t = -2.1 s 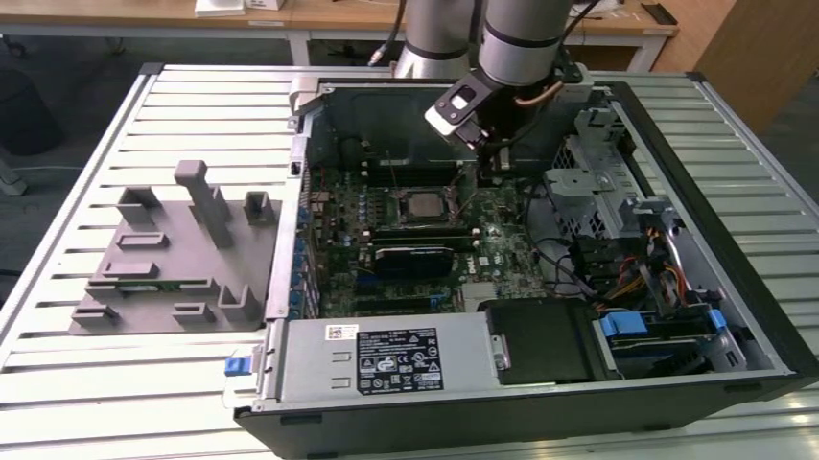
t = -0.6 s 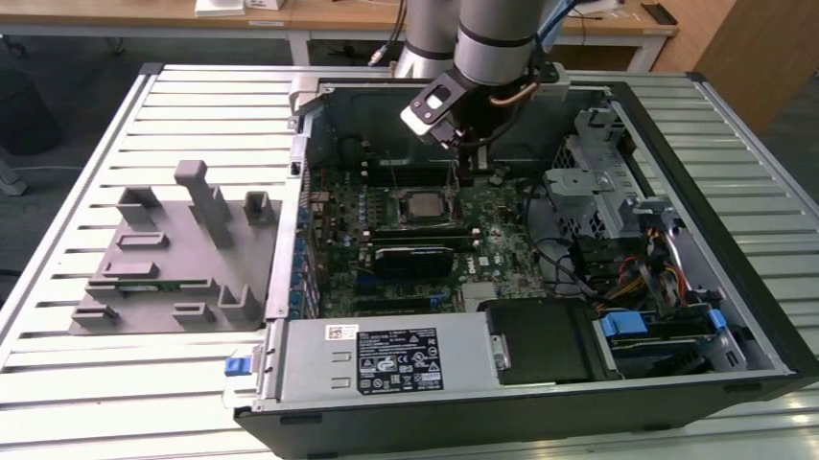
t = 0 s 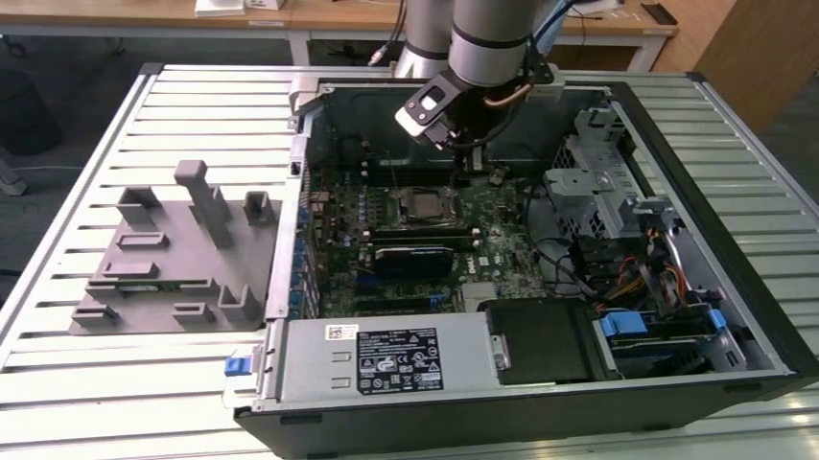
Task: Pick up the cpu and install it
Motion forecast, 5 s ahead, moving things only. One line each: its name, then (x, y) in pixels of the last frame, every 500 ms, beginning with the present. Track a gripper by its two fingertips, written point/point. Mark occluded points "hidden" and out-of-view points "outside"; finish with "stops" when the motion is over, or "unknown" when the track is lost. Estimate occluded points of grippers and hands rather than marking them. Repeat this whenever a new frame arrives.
metal CPU socket load plate: (450, 188) (447, 188) (442, 189) (438, 190) (434, 193) (430, 197) (427, 201) stops
gripper: (457, 190)/(457, 190) (454, 191)/(454, 191) (447, 193)/(447, 193) (441, 194)/(441, 194) (433, 196)/(433, 196) (428, 198)/(428, 198) stops

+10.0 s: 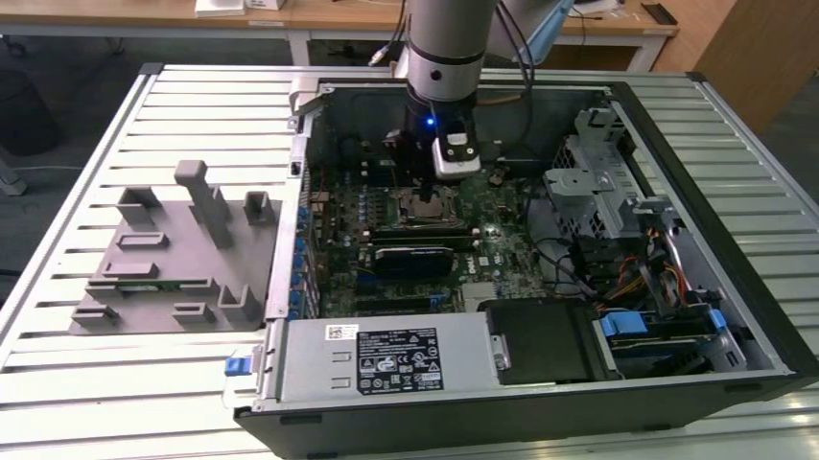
gripper: (425, 202)/(425, 202) (425, 202)/(425, 202) (425, 202)/(425, 202) (425, 203)/(425, 203) (425, 203)/(425, 203) (425, 204)/(425, 204) (425, 204)/(424, 204) (417, 204)/(417, 204) (412, 206)/(412, 206) (409, 208)/(409, 208) (406, 210)/(406, 210)

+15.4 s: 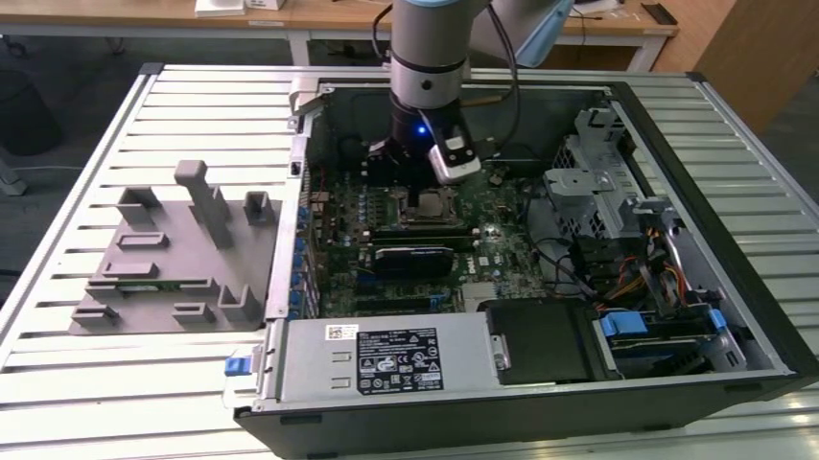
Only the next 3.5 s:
gripper: (414, 207)/(413, 207) (427, 206)/(426, 206) (433, 206)/(432, 206) (433, 203)/(433, 203) (434, 197)/(434, 197) stops

